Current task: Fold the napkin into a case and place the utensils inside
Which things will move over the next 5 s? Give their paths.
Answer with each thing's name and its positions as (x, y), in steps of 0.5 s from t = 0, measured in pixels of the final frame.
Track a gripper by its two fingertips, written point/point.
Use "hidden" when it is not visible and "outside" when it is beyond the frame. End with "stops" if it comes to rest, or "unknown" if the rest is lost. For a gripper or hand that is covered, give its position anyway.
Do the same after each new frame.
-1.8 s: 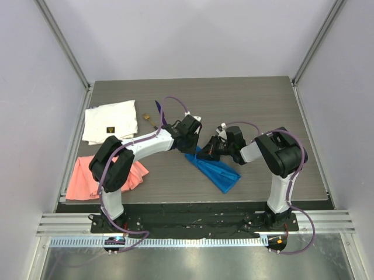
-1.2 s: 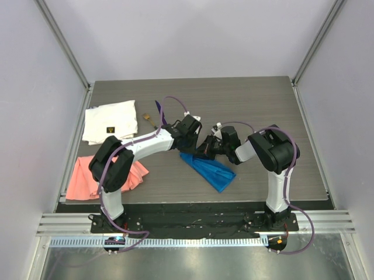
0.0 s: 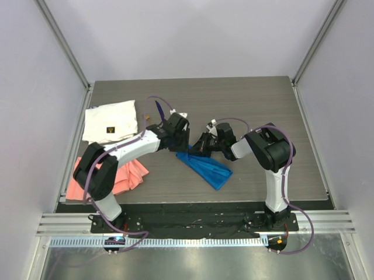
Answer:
blue napkin: (205, 167) (205, 167) (204, 166) (202, 165) (204, 166) (206, 169) (207, 171) (206, 172) (204, 175) stops
robot's left gripper: (182, 150)/(188, 150) (178, 152)/(183, 152) (179, 150)/(184, 150) (176, 147)/(184, 147) (179, 150)/(187, 150) (180, 154)/(187, 154) (181, 154)/(189, 153) (181, 155)/(188, 153) (182, 155)/(189, 153) (186, 146)/(188, 146) (186, 159)/(191, 160)
robot's right gripper: (187, 153)/(187, 153) (186, 153)/(187, 153) (185, 151)/(185, 151) (185, 151)/(185, 152) (186, 153)/(186, 153) (189, 153)/(190, 154) (187, 158)/(188, 159) stops

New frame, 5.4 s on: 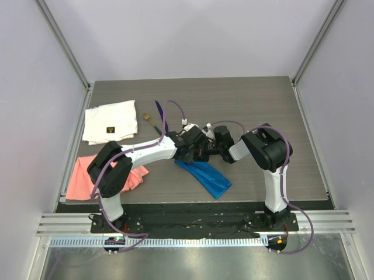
robot's left gripper: (183, 159)/(187, 160) (183, 159)/(186, 159) (184, 159)/(184, 159) (184, 156)/(184, 156) (186, 156)/(186, 156) (179, 153)/(194, 155) (190, 180)/(197, 180) (197, 183)/(201, 183) (199, 182)/(205, 182) (210, 182)/(223, 176) (215, 186)/(228, 179)
robot's right gripper: (185, 159)/(185, 159) (185, 159)/(185, 159) (183, 159)/(183, 160) (188, 159)/(189, 160) (198, 158)/(199, 159) (205, 161)/(206, 162) (214, 168)/(215, 169) (216, 174)/(218, 175) (214, 175)/(218, 176) (228, 164)/(237, 168) (229, 172)/(243, 181)

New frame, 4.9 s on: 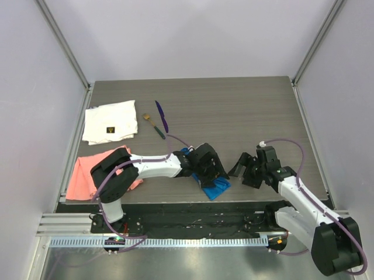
robot's left gripper: (215, 186)/(228, 178) (214, 185)/(223, 179) (219, 176)/(220, 174) (221, 165)/(222, 165) (222, 165)/(223, 165) (221, 167)/(221, 167) (219, 172)/(219, 172) (218, 175)/(218, 174) (219, 183)/(219, 183) stops
robot's right gripper: (229, 174)/(242, 181) (232, 169)/(246, 178) (235, 171)/(237, 172) (229, 175)/(229, 175) (225, 176)/(225, 176) (226, 179)/(226, 179) (226, 176)/(226, 176) (227, 175)/(227, 175) (227, 175)/(227, 175) (235, 172)/(235, 172) (222, 180)/(222, 180)

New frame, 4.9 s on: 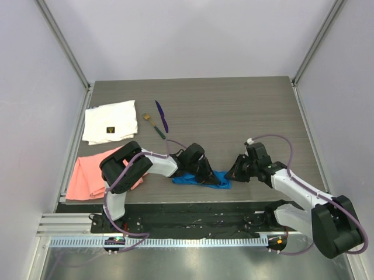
blue napkin: (202, 178) (202, 178) (200, 176) (200, 173) (199, 170) (199, 169) (198, 170) (197, 172) (198, 173) (195, 172) (193, 171)
robot's left gripper: (219, 184)/(220, 184) (218, 184)/(219, 184) (210, 175)/(218, 173) (189, 186)/(189, 186) (191, 171)/(191, 171) (197, 157)/(197, 157) (201, 159)/(201, 159) (191, 169)/(191, 169) (191, 169)/(191, 169) (189, 164)/(190, 164) (184, 166)/(184, 166)
robot's right gripper: (226, 177)/(226, 177) (221, 181)/(221, 181) (220, 184)/(220, 184) (221, 184)/(221, 184) (217, 185)/(217, 185) (214, 184)/(214, 184) (214, 184)/(214, 184) (215, 184)/(215, 184) (200, 170)/(200, 171) (201, 183)/(201, 183) (201, 183)/(201, 183)

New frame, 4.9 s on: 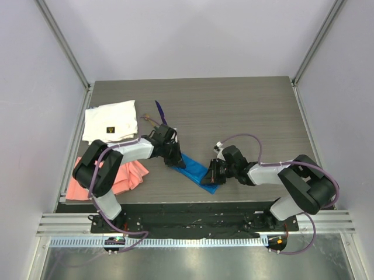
blue napkin: (193, 171) (193, 171) (193, 170) (193, 170) (193, 170) (194, 170) (194, 167) (192, 154) (192, 131) (196, 124) (199, 129)
robot's left gripper: (184, 167)/(184, 167) (185, 161)/(186, 161) (162, 136)/(167, 134) (148, 144)/(154, 141) (148, 145)/(155, 143) (147, 146)/(154, 144) (147, 146)/(153, 144) (147, 147)/(154, 144) (149, 148)/(156, 146) (149, 148)/(156, 146) (159, 146)/(166, 144)
robot's right gripper: (201, 183)/(201, 183) (200, 174)/(204, 174) (189, 175)/(201, 165) (188, 178)/(198, 167) (187, 177)/(195, 168) (188, 175)/(192, 170) (191, 170)/(191, 170) (190, 147)/(190, 147) (189, 119)/(189, 119) (198, 118)/(198, 118) (208, 129)/(211, 133)

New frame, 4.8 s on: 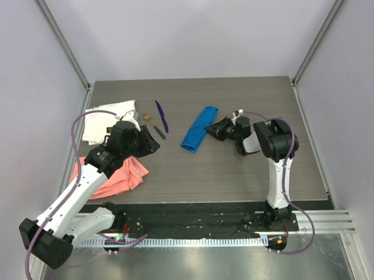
robot's left gripper: (152, 147)/(159, 145) (180, 142)/(183, 141) (199, 135)/(200, 135) (198, 140)/(200, 140) (199, 144)/(202, 143) (198, 148)/(200, 148) (193, 146)/(197, 144) (191, 147)/(194, 146) (185, 146)/(189, 145) (167, 133)/(174, 130) (151, 130)/(159, 125)
robot's right gripper: (205, 128)/(206, 129) (213, 117)/(219, 120) (204, 117)/(204, 117) (207, 115)/(208, 115) (206, 112)/(207, 112) (209, 116)/(210, 116) (212, 110)/(213, 112) (205, 123)/(208, 124) (205, 132)/(207, 132) (206, 133)/(211, 132) (201, 129)/(207, 128)

